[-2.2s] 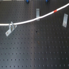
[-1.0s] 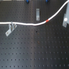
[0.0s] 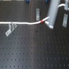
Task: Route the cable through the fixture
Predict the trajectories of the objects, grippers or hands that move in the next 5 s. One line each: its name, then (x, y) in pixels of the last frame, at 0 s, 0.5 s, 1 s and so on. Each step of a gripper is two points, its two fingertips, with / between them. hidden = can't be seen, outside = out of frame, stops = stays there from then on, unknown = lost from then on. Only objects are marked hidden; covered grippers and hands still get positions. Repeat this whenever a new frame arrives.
white cable with red tape: (38, 23) (38, 21) (36, 21) (36, 22) (36, 22) (36, 22) (36, 22) (36, 22) (36, 23) stops
robot gripper: (66, 10)/(67, 8) (61, 10)/(62, 8) outside outside outside outside (65, 15)/(65, 13) (66, 15)/(66, 13) (66, 16)/(66, 15) (66, 17)/(66, 15) (66, 17)/(65, 15)

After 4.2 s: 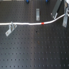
white cable with red tape: (36, 24) (36, 24) (36, 23) (36, 23) (37, 21) (36, 21) (36, 21) (36, 21) (35, 21) (35, 22) (35, 22)
robot gripper: (67, 16)/(66, 15) (66, 17)/(66, 15) (66, 17)/(65, 16) (63, 17)/(63, 15) (62, 17)/(61, 15) (64, 17)/(63, 15) (61, 17)/(60, 15) (62, 17)/(61, 16) (61, 20)/(61, 18) (61, 20)/(61, 19) (61, 22)/(60, 20)

